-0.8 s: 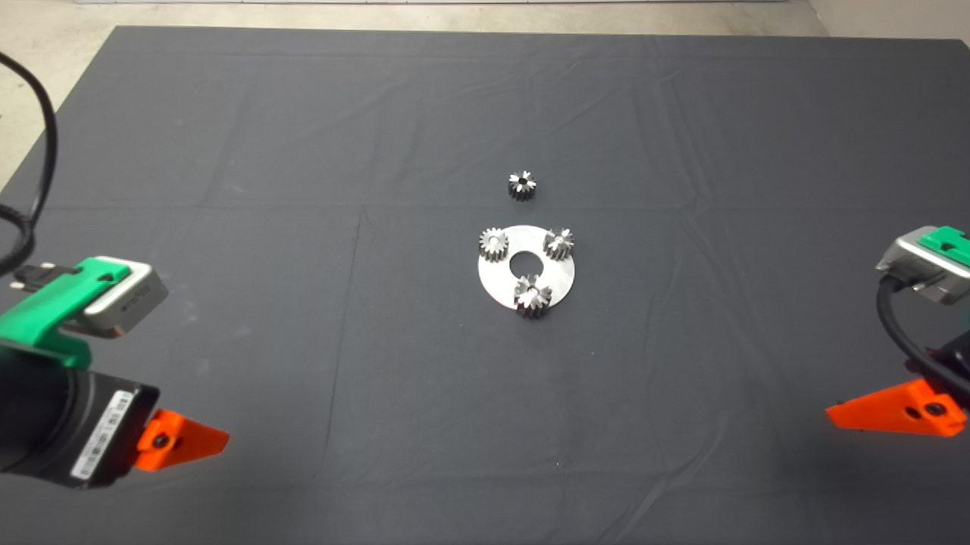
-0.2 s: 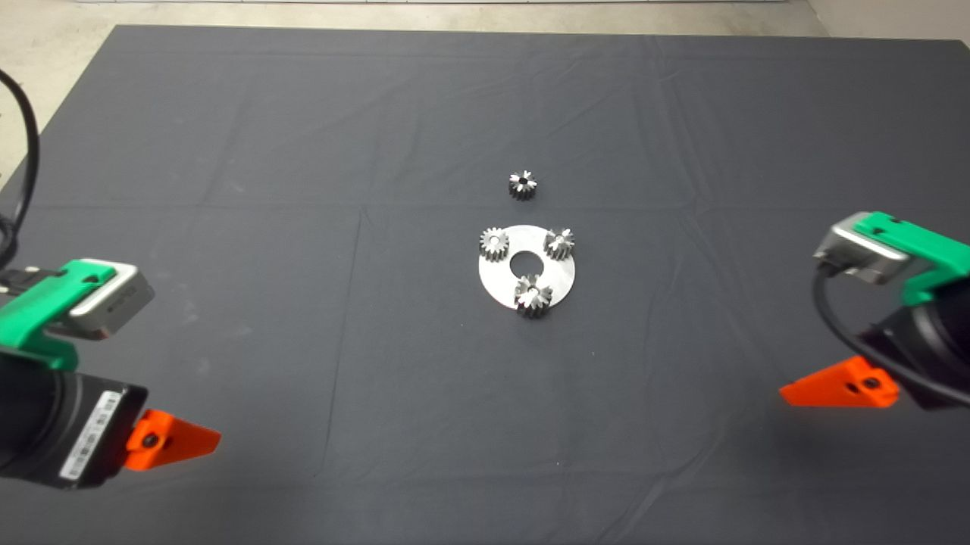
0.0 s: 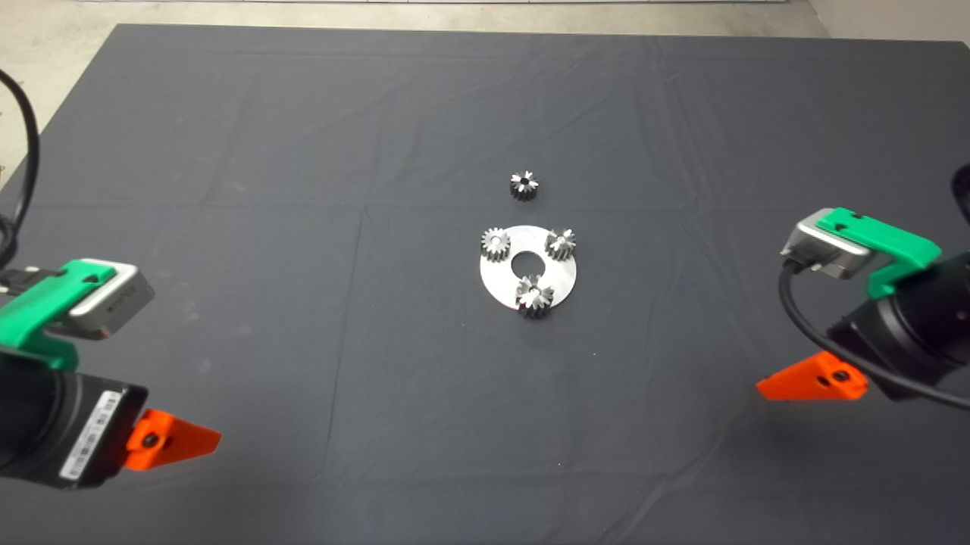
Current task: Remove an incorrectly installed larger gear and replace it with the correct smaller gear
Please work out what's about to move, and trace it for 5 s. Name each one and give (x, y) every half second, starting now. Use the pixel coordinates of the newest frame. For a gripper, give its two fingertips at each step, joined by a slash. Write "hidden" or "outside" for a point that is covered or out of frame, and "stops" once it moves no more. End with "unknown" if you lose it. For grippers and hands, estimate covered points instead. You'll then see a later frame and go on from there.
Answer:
right gripper: (767, 398)/(756, 385) (660, 356)/(653, 346) (582, 341)/(576, 332) (565, 335)/(560, 326) (549, 329)/(545, 321) (535, 323)/(533, 316) (521, 319)/(530, 308) (505, 323)/(548, 299) stops

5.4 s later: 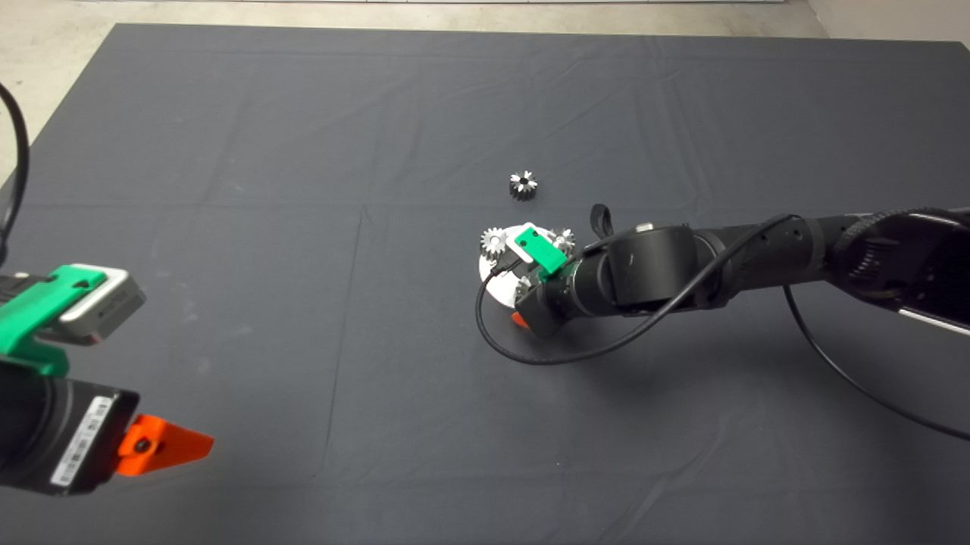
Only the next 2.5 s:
large silver gear: (532, 297) (532, 297) (532, 297) (532, 297) (531, 289) (527, 263)
right gripper: (512, 316)/(547, 295) (517, 308)/(543, 292) (517, 307)/(543, 292) (517, 307)/(543, 292) (516, 300)/(542, 285) (512, 276)/(540, 259)

